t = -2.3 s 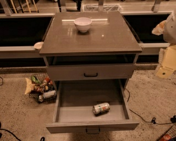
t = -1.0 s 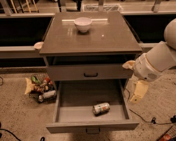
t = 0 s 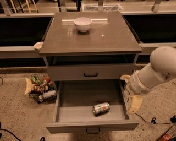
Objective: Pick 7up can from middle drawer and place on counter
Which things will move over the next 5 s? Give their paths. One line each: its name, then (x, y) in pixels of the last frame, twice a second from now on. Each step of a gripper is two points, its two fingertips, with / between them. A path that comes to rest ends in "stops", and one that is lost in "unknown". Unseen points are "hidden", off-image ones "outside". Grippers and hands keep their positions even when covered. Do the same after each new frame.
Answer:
silver 7up can: (101, 108) (101, 108) (101, 108) (101, 108) (101, 108) (101, 108) (101, 108) (101, 108) (102, 107) (105, 106) (108, 105)
robot gripper with yellow fingers: (120, 78)/(129, 113) (116, 86)/(126, 119) (112, 89)/(122, 119) (109, 88)/(118, 116) (105, 88)/(113, 113) (103, 90)/(110, 114) (102, 94)/(108, 113) (101, 99)/(106, 112) (102, 100)/(106, 112) (105, 100)/(107, 111) (108, 99)/(111, 110)

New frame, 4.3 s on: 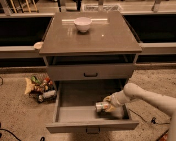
silver 7up can: (104, 106) (107, 105) (108, 99) (108, 92) (108, 88) (107, 80) (105, 72) (106, 63) (108, 52) (111, 41) (113, 32)
robot gripper with yellow fingers: (103, 101)/(106, 111) (107, 99)/(110, 110) (108, 93)/(111, 104) (108, 86)/(111, 97) (108, 82)/(111, 93) (107, 74)/(110, 85) (106, 65)/(108, 77) (106, 57)/(109, 69) (109, 45)/(111, 58) (112, 34)/(114, 47) (115, 26)/(115, 39)

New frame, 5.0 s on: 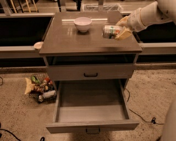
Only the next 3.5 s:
silver 7up can: (113, 32) (113, 32) (112, 32) (112, 33) (111, 34) (111, 34) stops
robot gripper with yellow fingers: (115, 26)/(115, 39) (115, 27)/(114, 38) (115, 27)/(114, 38) (115, 28)/(113, 39) (115, 29)/(112, 39) (117, 26)/(113, 41) (120, 22)/(114, 42) (121, 20)/(115, 43)

